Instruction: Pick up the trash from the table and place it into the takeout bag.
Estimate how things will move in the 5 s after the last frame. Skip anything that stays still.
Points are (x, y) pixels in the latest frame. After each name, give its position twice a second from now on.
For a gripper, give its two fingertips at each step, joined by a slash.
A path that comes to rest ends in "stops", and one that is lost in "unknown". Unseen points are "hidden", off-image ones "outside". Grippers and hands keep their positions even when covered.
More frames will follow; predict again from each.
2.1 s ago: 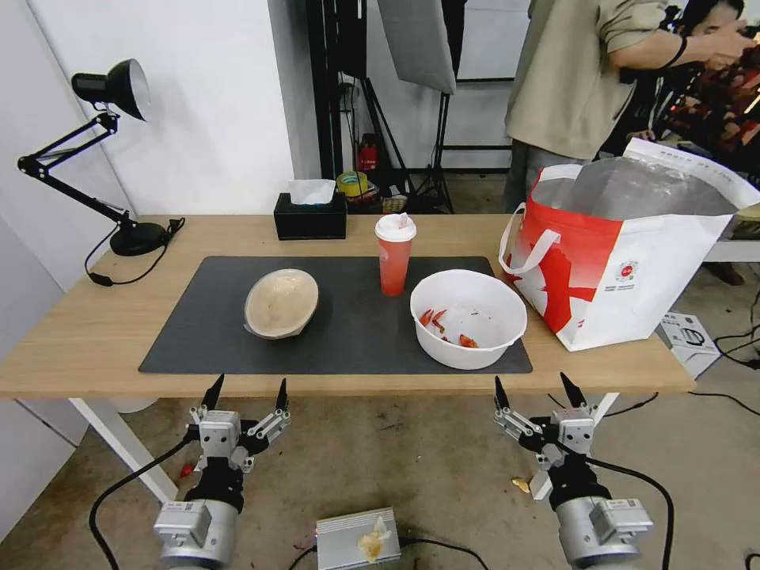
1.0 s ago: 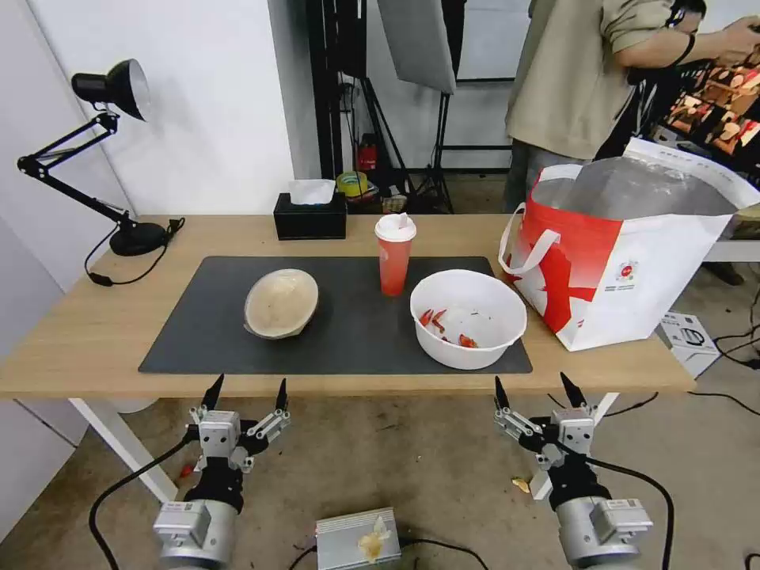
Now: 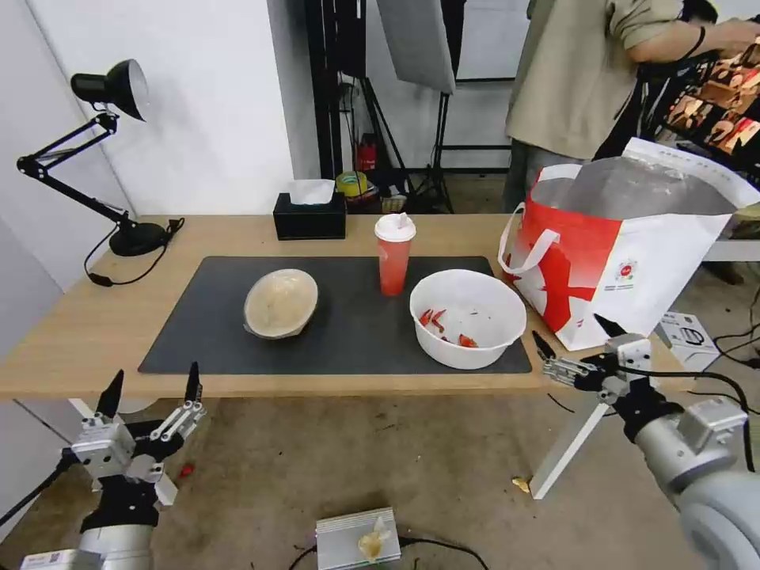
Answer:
white plastic bowl with scraps: (468, 318) (468, 318) (468, 318) (468, 318) (468, 318) (468, 318) (468, 318) (468, 318) (468, 318) (474, 316) (489, 319)
robot's left gripper: (117, 376)/(194, 366) (161, 382)/(235, 377) (182, 383)/(254, 381) (183, 382)/(254, 380) (182, 378)/(254, 379) (184, 378)/(255, 378) (186, 381)/(256, 380) (189, 385)/(258, 384) (190, 386)/(258, 385) stops
robot's right gripper: (600, 318)/(538, 333) (508, 285)/(459, 318) (469, 287)/(430, 328) (476, 301)/(441, 341) (479, 318)/(446, 355) (474, 321)/(442, 358) (475, 324)/(443, 359) (475, 328)/(444, 361) (468, 333)/(446, 357) (461, 342)/(455, 348) (458, 345)/(458, 346)

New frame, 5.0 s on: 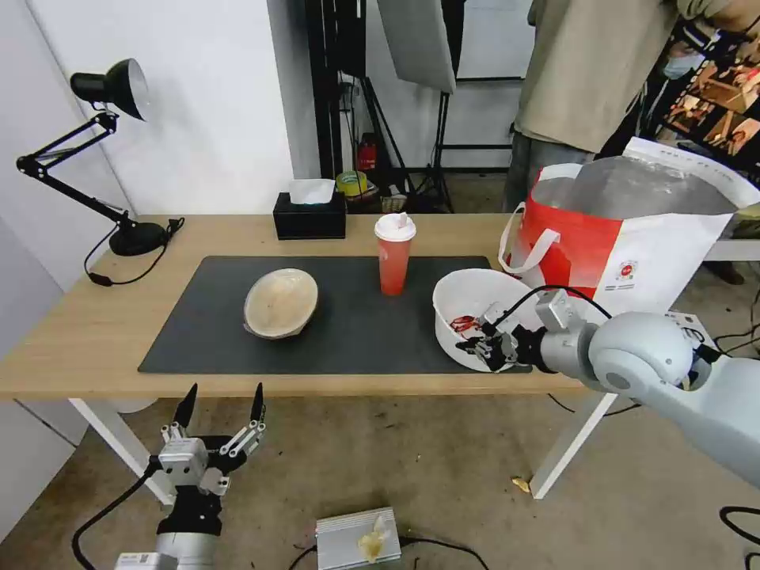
white plastic bowl with scraps: (489, 319) (492, 311) (494, 303) (506, 284) (557, 217) (608, 151) (649, 101) (655, 121) (654, 138) (651, 151) (656, 154)
robot's left gripper: (194, 390)/(261, 388) (191, 390)/(259, 387) (188, 388)/(257, 385) (186, 389)/(254, 386) (190, 394)/(257, 391) (191, 391)/(258, 390) (194, 394)/(261, 392) (194, 396)/(260, 395) (196, 399)/(261, 399) (201, 405)/(265, 405) (202, 407)/(266, 406)
robot's right gripper: (458, 345)/(458, 346) (459, 339)/(459, 339) (462, 337)/(462, 337) (463, 324)/(463, 324) (482, 265)/(482, 265) (537, 186)/(536, 186) (604, 135)/(604, 135) (605, 154)/(605, 154) (599, 171)/(599, 171) (600, 178)/(600, 178) (604, 181)/(604, 181)

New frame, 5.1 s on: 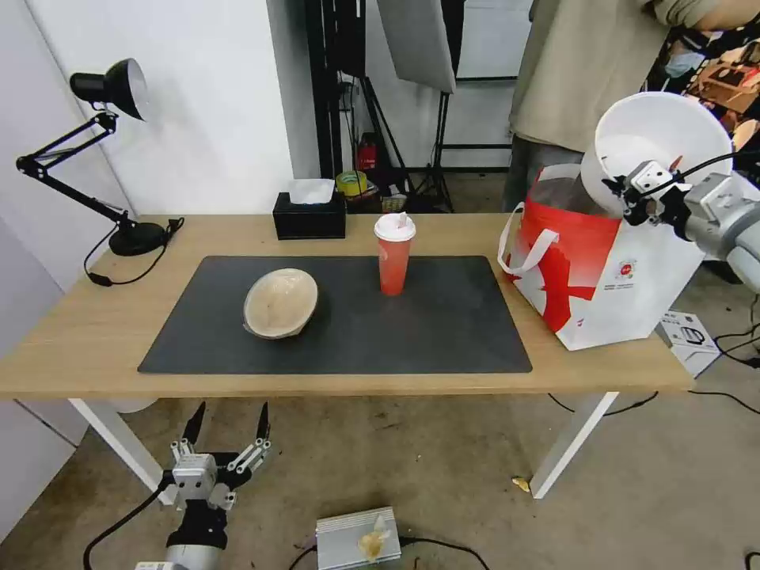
robot's left gripper: (202, 407)/(266, 406) (203, 409)/(267, 408) (205, 410)/(268, 409) (205, 410)/(268, 410) (205, 409)/(269, 409) (196, 403)/(262, 403) (188, 383)/(258, 386) (164, 363)/(242, 368) (138, 351)/(224, 354) (131, 349)/(218, 351) (153, 358)/(235, 360)
robot's right gripper: (606, 180)/(605, 180) (611, 171)/(610, 172) (610, 172)/(608, 174) (623, 164)/(593, 191) (638, 153)/(588, 199) (633, 129)/(573, 173) (637, 107)/(565, 142) (616, 95)/(539, 131) (570, 167)/(502, 198) (560, 249)/(495, 272) (544, 288)/(480, 316)

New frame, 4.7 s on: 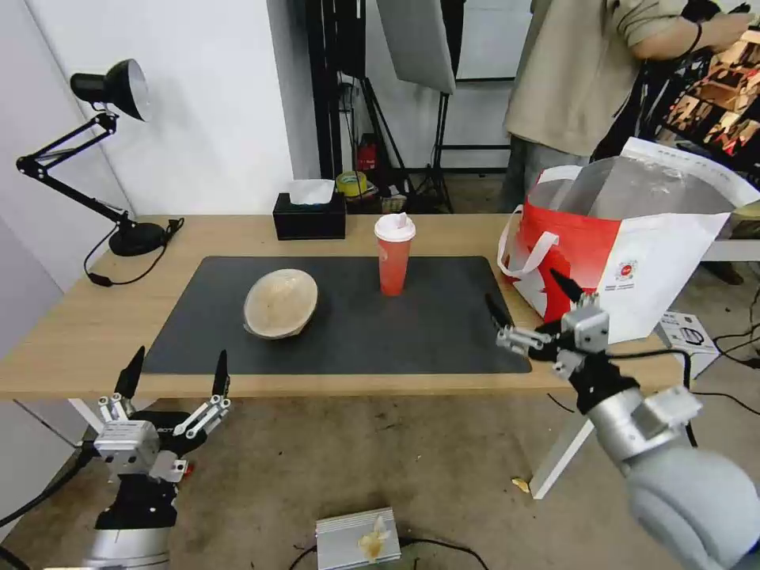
robot's left gripper: (140, 353)/(224, 355) (162, 362)/(241, 364) (169, 365)/(247, 369) (165, 366)/(244, 370) (166, 377)/(245, 381) (148, 388)/(231, 388) (133, 394)/(217, 391) (133, 396)/(216, 391) (135, 397)/(216, 393) (140, 398)/(220, 394) (144, 398)/(222, 396)
robot's right gripper: (553, 270)/(488, 296) (534, 303)/(470, 331) (527, 305)/(464, 336) (524, 310)/(461, 341) (496, 295)/(439, 328) (455, 272)/(407, 302) (440, 270)/(397, 297) (432, 280)/(391, 304) (421, 280)/(380, 299) (420, 282)/(380, 298) (426, 277)/(386, 291)

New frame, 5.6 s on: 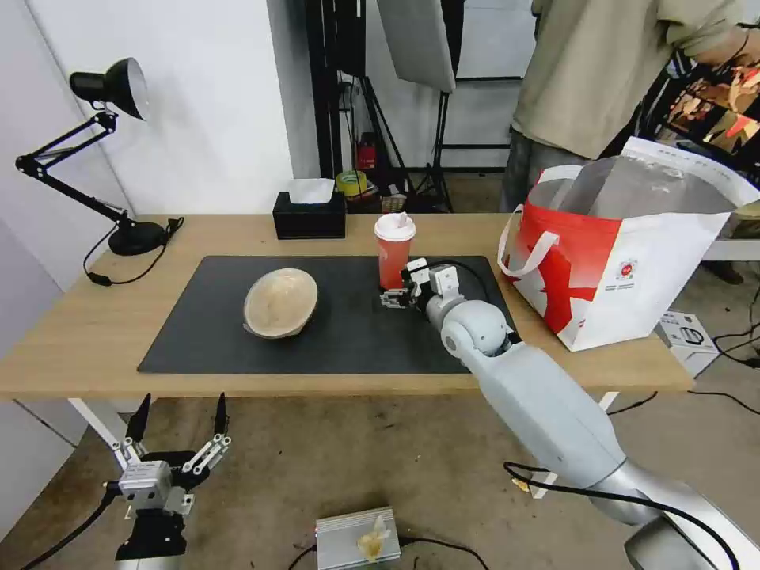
red cup with white lid: (394, 253) (394, 253) (394, 253) (394, 253) (395, 253) (394, 249) (389, 227) (424, 181) (505, 113) (557, 87) (588, 88)
robot's left gripper: (147, 400)/(224, 398) (150, 401)/(225, 399) (150, 402)/(226, 399) (154, 404)/(228, 402) (155, 406)/(229, 404) (152, 407)/(226, 404) (147, 403)/(223, 400) (144, 401)/(221, 399) (150, 395)/(228, 396) (165, 387)/(241, 390) (174, 383)/(250, 389)
robot's right gripper: (419, 273)/(380, 287) (416, 268)/(377, 281) (418, 266)/(379, 277) (411, 264)/(373, 275) (405, 266)/(376, 275) (394, 268)/(383, 271) (385, 252)/(383, 253) (395, 209)/(393, 210) (473, 140)/(469, 142) (558, 115)/(555, 117) (627, 99)/(625, 102)

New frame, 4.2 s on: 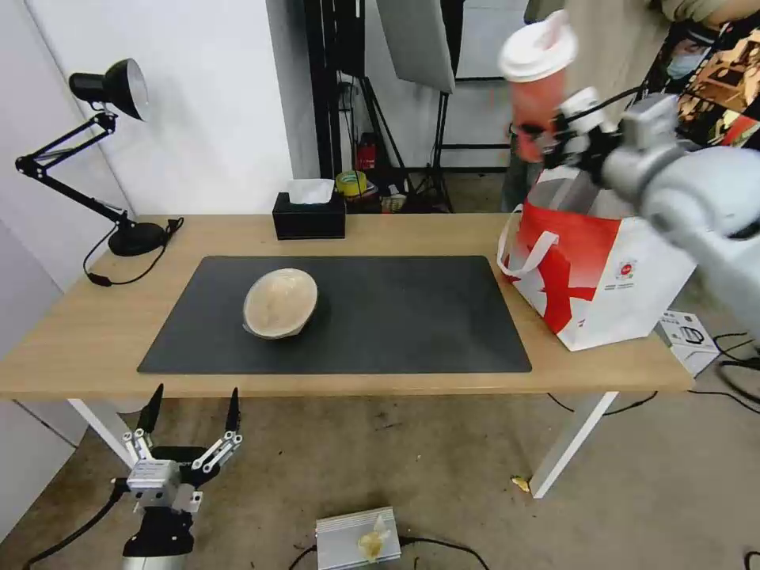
red cup with white lid: (538, 85) (569, 87) (601, 89) (586, 127) (599, 145) (606, 150) (601, 170) (598, 200) (600, 223) stops
robot's left gripper: (153, 394)/(230, 395) (174, 380)/(249, 386) (168, 384)/(244, 390) (159, 385)/(236, 388) (161, 389)/(238, 393) (160, 392)/(236, 396) (153, 396)/(230, 399) (153, 396)/(230, 399) (153, 396)/(230, 400) (147, 398)/(225, 400) (145, 393)/(223, 396)
robot's right gripper: (492, 133)/(489, 135) (615, 101)/(612, 104) (614, 110)/(612, 113) (601, 137)/(600, 139) (620, 150)/(620, 152) (631, 153)/(630, 156) (631, 165)/(630, 168) (635, 157)/(631, 186) (641, 144)/(632, 194) (644, 108)/(623, 164) (619, 90)/(574, 145)

